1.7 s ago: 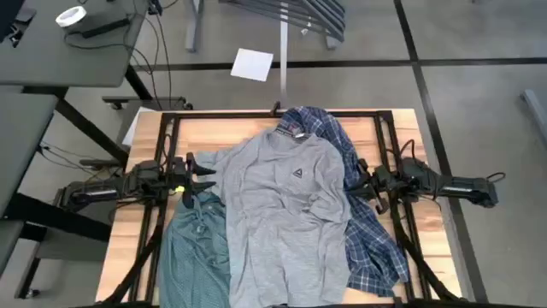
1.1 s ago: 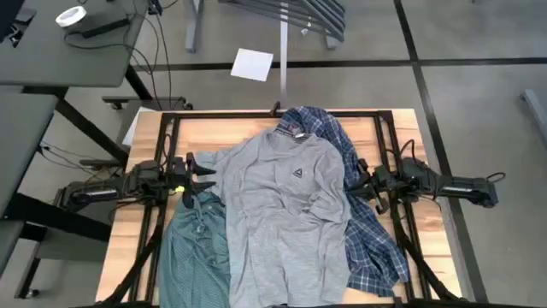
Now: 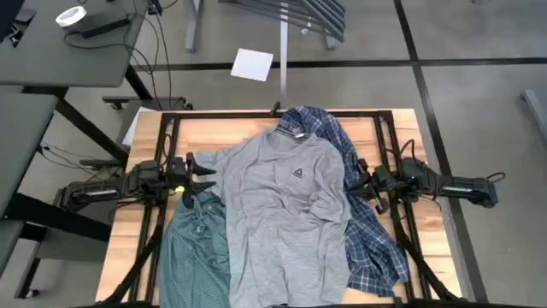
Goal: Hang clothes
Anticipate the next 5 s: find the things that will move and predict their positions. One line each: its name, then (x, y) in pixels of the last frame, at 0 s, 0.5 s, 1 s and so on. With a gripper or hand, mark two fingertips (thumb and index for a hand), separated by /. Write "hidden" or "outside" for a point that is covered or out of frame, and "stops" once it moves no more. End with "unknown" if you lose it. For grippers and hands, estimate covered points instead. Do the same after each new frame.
left gripper: (216, 172)/(216, 183) (216, 172)/(216, 183) (216, 172)/(216, 183) (216, 172)/(216, 183) (215, 170)/(215, 181) (210, 130)/(214, 138) (221, 91)/(228, 98) (224, 60)/(233, 66) (217, 30)/(226, 36) (211, 13)/(221, 19) (206, 4)/(217, 10)
right gripper: (345, 190)/(347, 193) (345, 190)/(347, 193) (345, 190)/(347, 193) (345, 190)/(347, 193) (345, 190)/(347, 193) (345, 189)/(347, 193) (351, 173)/(352, 179) (349, 129)/(349, 138) (338, 74)/(338, 85) (339, 44)/(337, 59) (346, 31)/(341, 51)
hand on the left: outside outside outside outside outside outside outside outside (168, 282)/(154, 267) (162, 273)/(148, 257) (152, 258)/(139, 240)

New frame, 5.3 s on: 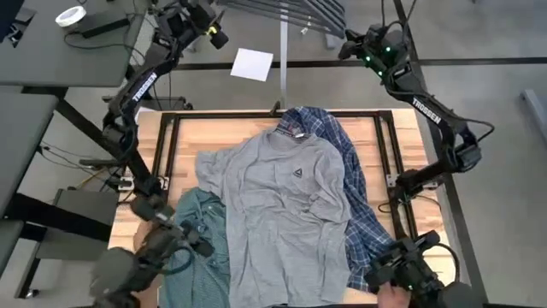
dark gray hanger: (287, 13) (287, 13) (287, 13) (287, 13) (288, 12) (292, 10) (294, 18) (287, 58) (279, 114) (275, 167) (278, 183)
left gripper: (215, 3)/(225, 10) (218, 4)/(228, 10) (216, 11)/(226, 20) (217, 16)/(227, 26) (219, 17)/(229, 27) (220, 17)/(230, 27) (219, 19)/(227, 31) (216, 41)/(222, 56) (213, 75)/(217, 91) (214, 111)/(217, 125) (222, 128)/(225, 139)
right gripper: (346, 31)/(340, 51) (348, 29)/(344, 49) (349, 34)/(340, 43) (345, 34)/(332, 41) (335, 33)/(330, 38) (338, 33)/(333, 36) (345, 37)/(341, 42) (344, 70)/(341, 74) (338, 118)/(336, 121) (330, 167)/(329, 171) (331, 187)/(330, 193)
hand on the left: (159, 241)/(148, 223) (163, 245)/(153, 226) (161, 254)/(152, 236) (165, 257)/(154, 239) (166, 258)/(157, 239) (165, 263)/(156, 244) (154, 276)/(146, 257) outside outside outside outside
hand on the right: (383, 284)/(401, 277) (389, 298)/(406, 290) (393, 304)/(409, 296) (384, 292)/(400, 284) (380, 288)/(397, 280) (384, 289)/(400, 281) outside outside outside outside outside

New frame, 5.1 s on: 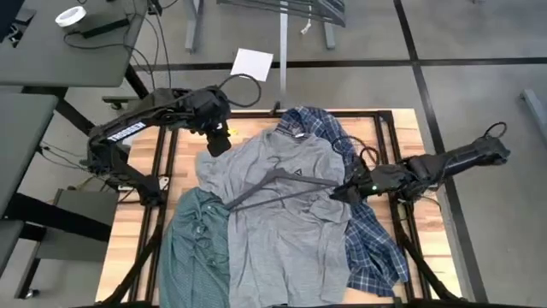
dark gray hanger: (285, 8) (285, 8) (285, 8) (285, 8) (285, 8) (283, 8) (279, 8) (274, 19) (265, 62) (246, 125) (247, 154)
left gripper: (224, 131)/(227, 142) (228, 112)/(230, 124) (220, 80)/(220, 95) (212, 70)/(214, 86) (207, 66)/(210, 81) (205, 64)/(208, 78) (206, 63)/(209, 76) (204, 60)/(208, 74) (193, 51)/(200, 67) (176, 47)/(187, 57) (182, 50)/(194, 60)
right gripper: (332, 191)/(330, 197) (328, 158)/(324, 168) (341, 73)/(331, 80) (344, 40)/(332, 48) (338, 27)/(327, 35) (332, 21)/(324, 27) (326, 19)/(321, 23) (319, 26)/(317, 30) (309, 53)/(307, 57) (286, 99)/(285, 103) (283, 128)/(283, 133)
hand on the right: outside outside outside outside (379, 261)/(397, 256) (379, 265)/(396, 258) (379, 271)/(396, 262) (375, 279)/(392, 269) outside outside outside

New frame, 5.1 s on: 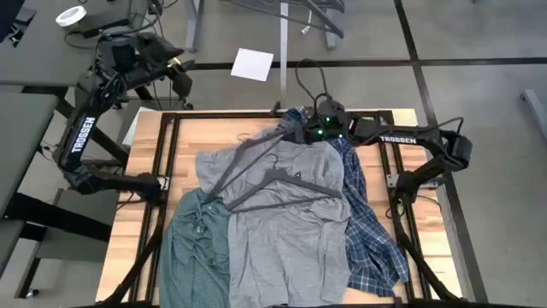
dark gray hanger: (289, 8) (289, 8) (289, 8) (289, 7) (290, 7) (291, 26) (270, 85) (249, 145) (247, 201) (257, 225) (259, 228)
left gripper: (184, 50)/(195, 61) (195, 56)/(204, 69) (206, 62)/(213, 76) (206, 62)/(212, 76) (205, 61)/(211, 74) (203, 60)/(210, 72) (202, 72)/(210, 83) (201, 83)/(210, 94) (202, 92)/(211, 102) (212, 97)/(219, 108) (226, 107)/(229, 119)
right gripper: (283, 133)/(283, 139) (312, 83)/(308, 90) (341, 33)/(333, 42) (336, 21)/(328, 29) (337, 23)/(334, 26) (344, 33)/(341, 38) (321, 81)/(318, 85) (297, 128)/(296, 132) (290, 167)/(291, 172) (299, 164)/(299, 171) (310, 143)/(309, 153)
hand on the right: outside outside (402, 277)/(417, 268) (390, 265)/(406, 256) (396, 264)/(411, 256) outside outside outside outside outside outside

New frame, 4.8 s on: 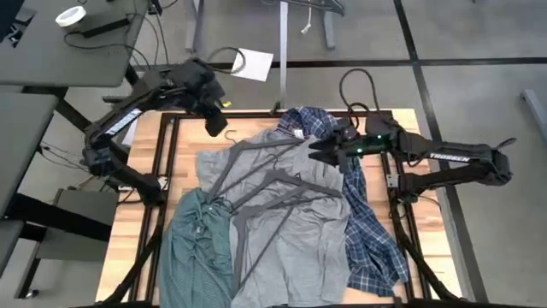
dark gray hanger: (248, 160) (248, 160) (248, 160) (248, 160) (248, 160) (247, 164) (246, 159) (229, 160) (230, 175) (247, 202) (257, 216)
left gripper: (222, 104)/(227, 114) (231, 113)/(232, 127) (230, 126)/(233, 140) (228, 141)/(233, 153) (228, 155)/(234, 164) (228, 159)/(231, 164) (225, 150)/(229, 154) (211, 156)/(215, 160) (211, 169)/(214, 173) (228, 191)/(230, 197) (238, 189)/(239, 202)
right gripper: (309, 145)/(309, 156) (312, 141)/(309, 150) (310, 141)/(303, 150) (309, 139)/(302, 149) (312, 135)/(304, 145) (314, 137)/(306, 147) (328, 120)/(324, 131) (337, 120)/(336, 134) (339, 123)/(339, 138) (336, 129)/(333, 142) (328, 136)/(322, 148)

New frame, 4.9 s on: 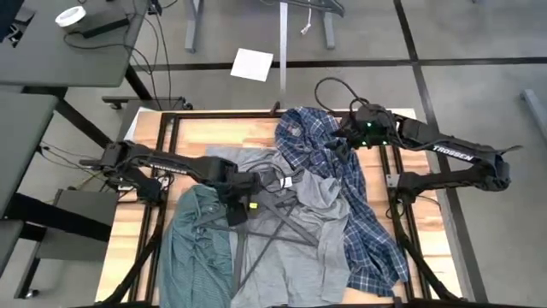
left gripper: (240, 194)/(242, 208) (230, 168)/(230, 183) (219, 143)/(218, 158) (216, 126)/(214, 140) (218, 125)/(216, 139) (217, 126)/(215, 141) (219, 125)/(217, 140) (222, 123)/(222, 139) (231, 124)/(229, 141) (236, 142)/(232, 156) (228, 178)/(224, 190)
right gripper: (332, 133)/(325, 145) (315, 145)/(313, 157) (299, 156)/(302, 168) (297, 148)/(305, 162) (292, 166)/(300, 174) (294, 170)/(299, 175) (300, 154)/(303, 158) (313, 126)/(318, 134) (328, 120)/(332, 132) (305, 184)/(307, 192) (305, 216)/(305, 224)

